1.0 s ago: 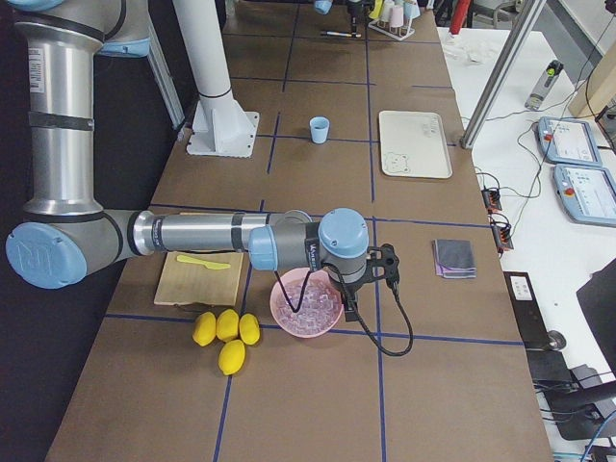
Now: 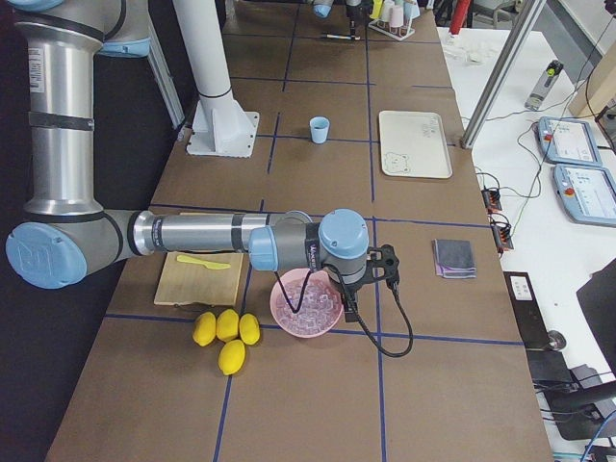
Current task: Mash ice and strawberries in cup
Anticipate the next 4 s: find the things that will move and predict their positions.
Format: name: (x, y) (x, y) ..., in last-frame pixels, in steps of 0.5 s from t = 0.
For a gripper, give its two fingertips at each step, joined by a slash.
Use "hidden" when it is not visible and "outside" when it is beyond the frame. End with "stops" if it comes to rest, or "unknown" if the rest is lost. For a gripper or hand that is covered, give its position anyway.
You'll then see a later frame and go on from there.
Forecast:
robot's left gripper: (352, 38)/(351, 41) (352, 33)/(351, 42) (356, 27)/(355, 36) (359, 7)/(356, 16) outside/(349, 5) outside outside stops
robot's right gripper: (346, 278)/(351, 313) (346, 278)/(351, 313) (347, 278)/(352, 313) (347, 285)/(351, 319) (346, 288)/(349, 323) stops

